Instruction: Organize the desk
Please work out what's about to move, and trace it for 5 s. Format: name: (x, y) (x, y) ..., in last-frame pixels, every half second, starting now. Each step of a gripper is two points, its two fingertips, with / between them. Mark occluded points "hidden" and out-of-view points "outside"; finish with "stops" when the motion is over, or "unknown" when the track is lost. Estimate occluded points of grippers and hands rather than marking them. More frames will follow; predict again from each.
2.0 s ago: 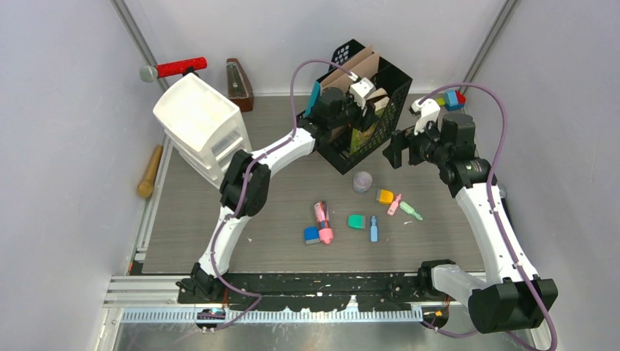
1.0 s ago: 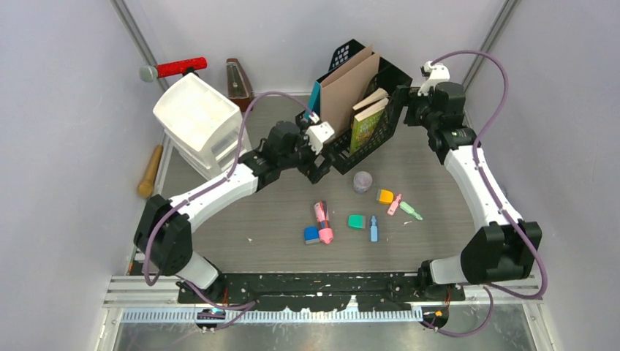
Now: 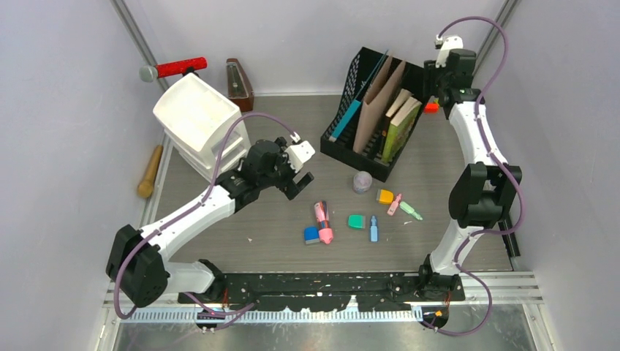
black mesh file holder: (376, 113) (394, 118) (395, 118) (395, 117) (394, 111) (394, 105) stops
green book: (401, 129) (421, 133) (421, 132) (422, 132) (422, 125) (422, 119) stops
white drawer unit: (203, 130) (203, 130) (203, 130) (203, 130) (203, 130) (203, 130) (204, 130) (205, 130) (205, 130) (207, 133) (213, 141)
robot's left gripper: (286, 159)/(304, 183) (285, 161)/(303, 185) (282, 157)/(301, 181) (281, 157)/(300, 181) (276, 154)/(296, 177) (268, 152)/(290, 174) (210, 120)/(241, 136) (201, 125)/(228, 138) (202, 126)/(224, 136) (211, 143)/(225, 150) (236, 147)/(244, 150)
robot's right gripper: (430, 85)/(448, 83) (443, 88)/(470, 84) (438, 116)/(468, 113) (411, 184)/(434, 175) (415, 171)/(435, 166) (421, 149)/(443, 146) (403, 152)/(426, 144) (394, 163)/(415, 155) (394, 164)/(414, 156) stops

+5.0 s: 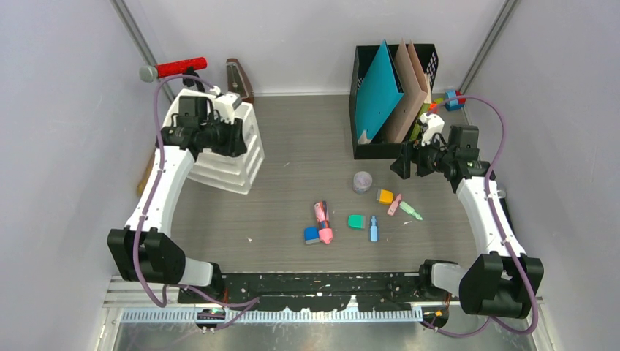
white drawer unit: (214, 142) (248, 139) (262, 124) (262, 124) (263, 125) (268, 131) (273, 136) (289, 154) (291, 156) (288, 149) (288, 144)
robot's left gripper: (239, 147)/(247, 149) (285, 132)/(294, 134) (294, 124)/(315, 125) (240, 104)/(269, 117) (213, 103)/(234, 107) (224, 118)/(233, 119) (235, 139)/(241, 139) (245, 156)/(260, 157) (242, 149)/(261, 160) (278, 153)/(288, 181) (294, 151)/(296, 177)
robot's right gripper: (392, 167)/(412, 160) (392, 170)/(411, 164) (390, 171)/(410, 164) (384, 173)/(403, 165) (385, 174)/(404, 166) (384, 178)/(403, 169) (377, 181)/(394, 171) (334, 181)/(345, 168) (320, 193)/(330, 176) (314, 173)/(325, 158) (329, 167)/(342, 155)

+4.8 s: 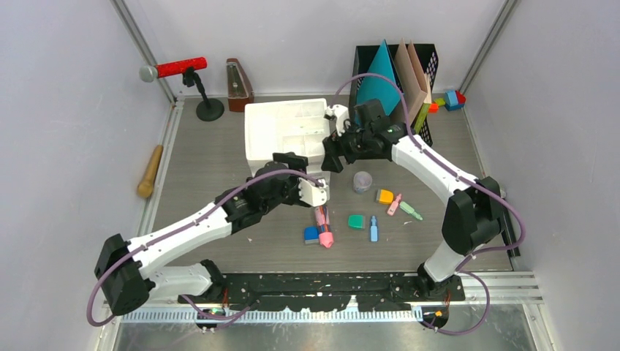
robot's left gripper: (293, 153)/(296, 181) (295, 149)/(295, 171) (300, 151)/(300, 169) (300, 164)/(297, 181) (297, 181)/(293, 197) (299, 167)/(306, 195) (296, 159)/(302, 193) (297, 170)/(299, 200) (297, 167)/(299, 196) (296, 183)/(297, 210) (296, 193)/(297, 220)
robot's right gripper: (323, 168)/(336, 155) (333, 171)/(346, 159) (336, 174)/(349, 163) (337, 174)/(350, 163) (340, 178)/(352, 166) (350, 181)/(362, 167) (352, 185)/(365, 171) (353, 187)/(365, 173) (355, 188)/(367, 175) (363, 185)/(378, 172) (377, 196)/(392, 182)

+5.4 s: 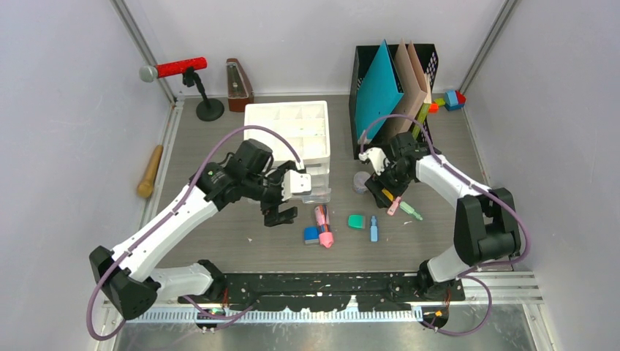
orange eraser: (385, 196) hidden (385, 196) hidden hidden hidden (322, 170) (285, 176) (271, 174) stops
robot's left gripper: (293, 191)/(294, 221) (290, 186)/(293, 218) (288, 186)/(292, 218) (286, 188)/(290, 220) (286, 185)/(291, 218) (271, 158)/(290, 187) (236, 140)/(265, 160) (224, 140)/(254, 159) (226, 139)/(256, 158) (236, 139)/(264, 159) (238, 138)/(266, 158)
robot's right gripper: (379, 206)/(391, 190) (380, 207)/(389, 193) (382, 204)/(389, 195) (374, 204)/(388, 191) (379, 196)/(384, 192) (375, 175)/(380, 170) (326, 173)/(329, 166) (305, 187)/(312, 165) (328, 184)/(337, 159) (366, 224)/(376, 202) (360, 228)/(367, 205)

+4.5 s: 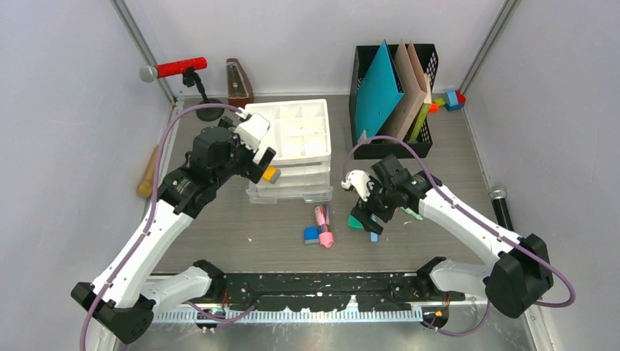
green eraser: (356, 221) (356, 221) hidden (363, 209) (341, 180) (313, 166) (304, 174) stops
robot's left gripper: (237, 139)/(265, 159) (238, 138)/(266, 158) (238, 136)/(267, 157) (239, 138)/(267, 158) (238, 138)/(266, 157) (222, 136)/(254, 152) (222, 138)/(253, 154) (240, 151)/(264, 175) (284, 217)/(282, 249) (307, 227)/(301, 258) (313, 224)/(311, 252)
robot's right gripper: (366, 229)/(376, 206) (359, 228)/(366, 205) (358, 232)/(361, 212) (366, 218)/(369, 205) (359, 175)/(364, 159) (314, 173)/(317, 158) (306, 180)/(310, 163) (307, 177)/(314, 151) (347, 151)/(364, 130) (378, 170)/(397, 156) (384, 173)/(404, 162)

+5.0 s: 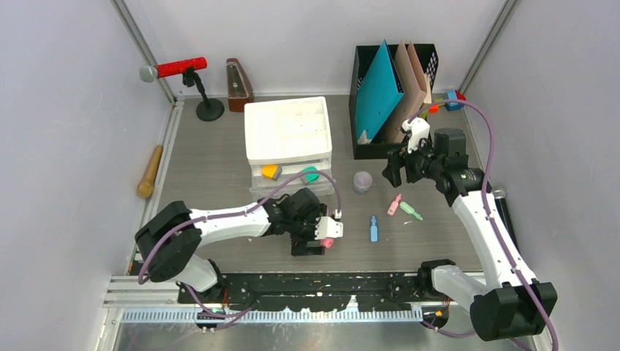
robot's left gripper: (313, 224)/(311, 252) (314, 223)/(313, 249) (313, 232)/(312, 248) (306, 237)/(302, 255) (297, 176)/(300, 197) (289, 161)/(297, 178) (289, 163)/(297, 179) (285, 160)/(298, 184) (284, 175)/(293, 203) (296, 203)/(296, 232) (296, 177)/(301, 204)

